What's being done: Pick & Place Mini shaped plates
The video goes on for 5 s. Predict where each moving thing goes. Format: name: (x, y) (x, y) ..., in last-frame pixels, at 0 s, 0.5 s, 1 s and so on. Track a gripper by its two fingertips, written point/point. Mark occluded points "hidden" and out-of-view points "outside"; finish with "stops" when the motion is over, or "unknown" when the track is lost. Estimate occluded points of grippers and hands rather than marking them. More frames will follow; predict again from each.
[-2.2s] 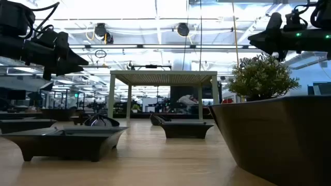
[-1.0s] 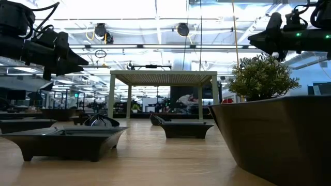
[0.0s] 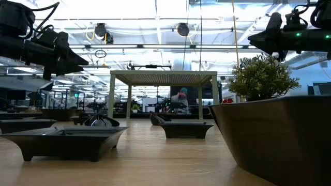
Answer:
robot's right gripper: (249, 41)/(251, 44) (249, 41)/(251, 44) (249, 41)/(251, 44) (249, 41)/(251, 44) (249, 41)/(251, 44) (250, 39)/(251, 43) (250, 37)/(251, 42) (238, 34)/(240, 38) (224, 37)/(225, 40) (218, 35)/(219, 40) (214, 40)/(214, 45)

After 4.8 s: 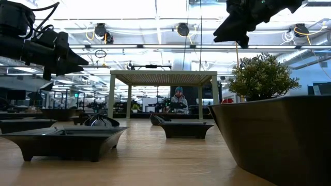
small black angular tray: hidden hidden hidden hidden hidden hidden hidden (203, 56) (198, 62) (193, 68) (192, 69)
robot's right gripper: (215, 37)/(215, 42) (219, 42)/(218, 47) (244, 88)/(242, 90) (242, 100)/(239, 103) (243, 116)/(239, 117) (241, 119)/(240, 120) (235, 112)/(235, 112) (199, 47)/(199, 47) (197, 63)/(197, 63) (201, 72)/(201, 72) (200, 58)/(205, 61)

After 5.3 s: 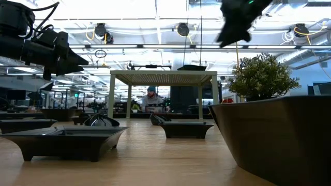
black teardrop mini plate: hidden hidden hidden hidden hidden hidden hidden hidden (264, 100) (235, 87) (205, 73)
robot's right gripper: (218, 45)/(221, 49) (327, 50)/(326, 61) outside outside outside outside outside outside (271, 104)/(271, 104) (219, 79)/(219, 79) (207, 80)/(207, 80)

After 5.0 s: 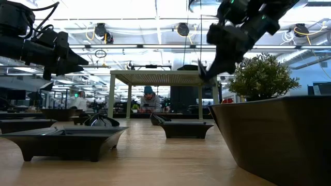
black teardrop mini plate: (160, 120) (160, 120) (160, 120) (160, 120) (160, 120) (160, 120) (160, 120) (161, 120) (165, 120) (165, 120) (171, 96)
black teardrop mini plate: (205, 73) (211, 100) (212, 104) (211, 115) (210, 121) stops
robot's left gripper: (85, 69)/(89, 63) (86, 59)/(89, 50) (87, 50)/(89, 40) (90, 46)/(89, 36) (90, 23)/(87, 11) (132, 17)/(130, 8) (155, 68)/(147, 75) (156, 110)/(144, 119) (163, 118)/(151, 127) (157, 124)/(157, 125) (164, 111)/(164, 112)
robot's right gripper: (207, 80)/(207, 80) (213, 111)/(213, 111) (217, 112)/(217, 112) (216, 111)/(215, 112) (213, 80)/(212, 83) (217, 43)/(217, 49) (234, 60)/(233, 64) (232, 60)/(231, 64) (229, 59)/(228, 63) stops

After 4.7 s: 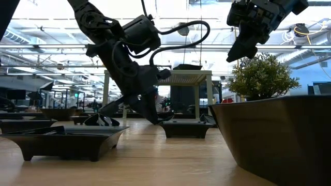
black teardrop mini plate: (164, 120) (176, 80) (169, 35) (161, 63) (160, 70) hidden hidden hidden hidden hidden hidden
robot's left gripper: (158, 124)/(156, 125) (177, 80)/(177, 80) (176, 31)/(176, 31) (165, 65)/(165, 65) (167, 67)/(167, 67) (169, 70)/(169, 70) (168, 70)/(171, 69) (167, 46)/(172, 42) (182, 42)/(177, 42) (210, 92)/(203, 97) (216, 116)/(208, 122)
robot's right gripper: (229, 59)/(228, 63) (231, 63)/(230, 67) (226, 60)/(225, 64) (224, 57)/(223, 61) (222, 58)/(222, 62) (222, 57)/(221, 61) (222, 57)/(221, 61) (224, 60)/(224, 64) (226, 58)/(226, 62) (234, 37)/(232, 42) (240, 26)/(238, 32)

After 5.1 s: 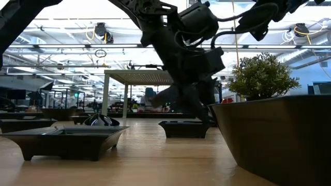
black teardrop mini plate: (212, 121) (210, 121) (200, 117) (200, 69) (175, 44) (165, 47) (162, 54) (160, 58) (161, 58) (164, 60) (168, 68)
robot's left gripper: (216, 116)/(209, 122) (211, 121)/(208, 125) (209, 120)/(209, 120) (212, 65)/(212, 65) (181, 30)/(181, 30) (170, 53)/(170, 53) (168, 56)/(168, 56) (168, 56)/(168, 56) (168, 56)/(168, 56) (170, 54)/(170, 54) (172, 64)/(174, 63)
robot's right gripper: (240, 26)/(238, 32) (240, 26)/(237, 32) (239, 25)/(237, 32) (241, 20)/(239, 26) (254, 4)/(250, 11) (255, 3)/(251, 10) (258, 6)/(255, 12) outside/(261, 5) stops

